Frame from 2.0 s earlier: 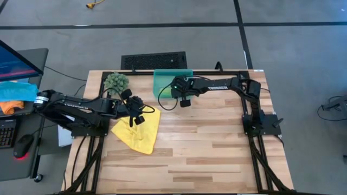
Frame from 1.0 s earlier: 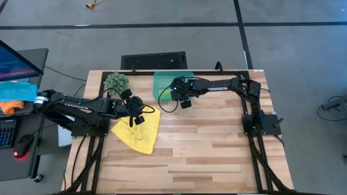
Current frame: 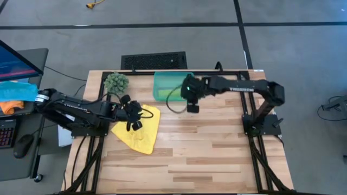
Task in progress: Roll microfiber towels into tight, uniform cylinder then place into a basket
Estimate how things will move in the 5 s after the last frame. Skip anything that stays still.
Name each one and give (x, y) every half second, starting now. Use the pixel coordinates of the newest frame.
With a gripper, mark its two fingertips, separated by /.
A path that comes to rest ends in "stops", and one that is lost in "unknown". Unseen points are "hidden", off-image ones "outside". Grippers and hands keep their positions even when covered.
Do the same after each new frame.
yellow microfiber towel: (138, 126) (138, 126) (138, 126) (138, 126) (138, 126) (138, 126) (139, 128) (142, 131) (148, 139) (151, 143) (152, 143)
robot's left gripper: (141, 108)/(143, 113) (140, 120)/(142, 125) (140, 119)/(142, 124) (138, 123)/(141, 127) (138, 123)/(141, 126) (138, 122)/(141, 126) (138, 122)/(141, 126) (138, 122)/(141, 126) (139, 120)/(142, 123) (146, 121)/(148, 125) (153, 131)/(153, 136)
robot's right gripper: (186, 100)/(186, 96) (168, 125)/(168, 121) (152, 131)/(152, 127) (152, 117)/(153, 114) (154, 119)/(155, 116) (158, 119)/(159, 116) (160, 122)/(161, 119) (167, 136)/(168, 132) (173, 152)/(173, 148) (178, 150)/(178, 146) (187, 147)/(187, 143)

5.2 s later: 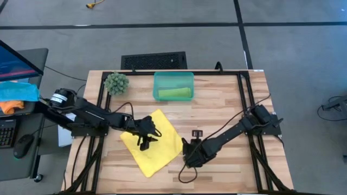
yellow microfiber towel: (152, 143) (155, 139) (157, 136) (159, 128) (159, 128) (159, 128) (159, 128) (160, 129) (165, 130) (170, 130) (174, 131)
robot's left gripper: (158, 136)/(157, 140) (164, 136)/(164, 141) (171, 135)/(171, 140) (171, 118)/(174, 122) (168, 118)/(170, 123) (147, 123)/(150, 127) (141, 125)/(144, 129) (141, 125)/(144, 129) (142, 127)/(144, 131) (150, 134)/(151, 139) (149, 151)/(149, 157)
robot's right gripper: (191, 147)/(191, 144) (200, 136)/(200, 132) (204, 129)/(205, 125) (203, 129)/(204, 125) (198, 131)/(199, 128) (182, 143)/(183, 139) (171, 149)/(171, 145) (178, 149)/(178, 145) (196, 147)/(196, 144) (200, 147)/(201, 143) (204, 160)/(205, 156)

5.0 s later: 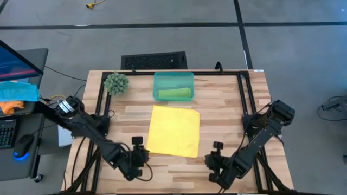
yellow microfiber towel: (174, 131) (174, 131) (174, 131) (174, 131) (174, 131) (174, 131) (173, 132) (173, 132) (174, 138) (175, 145) (176, 143)
robot's left gripper: (149, 151)/(149, 157) (150, 156)/(150, 161) (150, 151)/(150, 156) (150, 148)/(150, 153) (150, 150)/(150, 150) (151, 152)/(151, 152) (150, 153)/(150, 154) (150, 154)/(150, 154) (151, 157)/(151, 157) (151, 161)/(151, 161) (153, 139)/(153, 139)
robot's right gripper: (204, 160)/(205, 156) (197, 166)/(197, 161) (196, 165)/(196, 160) (195, 165)/(195, 161) (194, 164)/(193, 160) (193, 165)/(193, 157) (194, 159)/(193, 151) (193, 154)/(193, 152) (194, 160)/(194, 160) (193, 174)/(193, 174) (198, 155)/(198, 154)

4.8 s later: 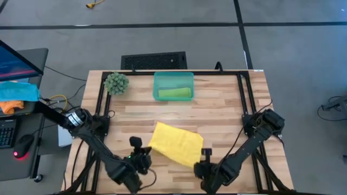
yellow microfiber towel: (176, 145) (176, 141) (176, 140) (176, 139) (176, 140) (177, 141) (176, 134) (174, 128) (173, 125) (172, 126) (167, 132)
robot's left gripper: (151, 147)/(151, 147) (154, 128)/(154, 128) (157, 127)/(157, 127) (156, 126)/(157, 128) (156, 131)/(158, 135) (168, 136)/(169, 140) (165, 133)/(166, 137) (164, 116)/(164, 120) (181, 131)/(181, 135) (182, 142)/(182, 146) (165, 152)/(164, 156)
robot's right gripper: (196, 166)/(196, 166) (198, 148)/(198, 148) (199, 144)/(199, 143) (197, 142)/(198, 139) (203, 144)/(206, 138) (205, 139)/(208, 134) (201, 122)/(205, 116) stops

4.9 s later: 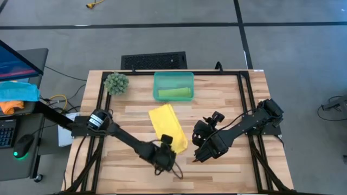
yellow microfiber towel: (168, 131) (162, 137) (162, 137) (162, 137) (162, 137) (162, 137) (162, 137) (162, 137) (162, 137) (160, 138) (158, 141)
robot's left gripper: (169, 150)/(168, 154) (159, 154)/(158, 158) (148, 161)/(147, 165) (147, 159)/(146, 163) (150, 162)/(150, 166) (145, 159)/(145, 162) (150, 161)/(150, 165) (153, 160)/(152, 166) (154, 157)/(154, 163) (154, 155)/(154, 160) (155, 168)/(155, 168)
robot's right gripper: (200, 122)/(204, 117) (198, 124)/(202, 119) (188, 146)/(189, 139) (179, 160)/(178, 153) (174, 161)/(173, 155) (171, 163)/(169, 157) (171, 164)/(169, 158) (172, 163)/(169, 157) (173, 162)/(170, 156) (173, 158)/(171, 155) (174, 162)/(173, 161)

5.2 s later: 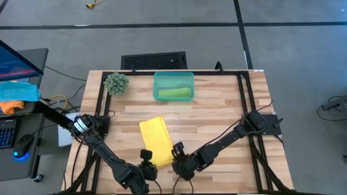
robot's left gripper: (155, 167)/(155, 167) (154, 168)/(154, 168) (146, 152)/(146, 152) (142, 133)/(142, 133) (144, 135)/(144, 135) (143, 132)/(144, 134) (141, 130)/(143, 135) (141, 126)/(143, 131) (133, 132)/(137, 137) (131, 125)/(134, 129) (138, 130)/(138, 131)
robot's right gripper: (174, 161)/(174, 161) (176, 163)/(176, 162) (168, 142)/(168, 142) (164, 133)/(164, 133) (165, 134)/(165, 134) (165, 133)/(165, 132) (166, 135)/(166, 130) (172, 132)/(172, 127) (186, 129)/(187, 125) (197, 119)/(199, 116) (183, 120)/(185, 117)

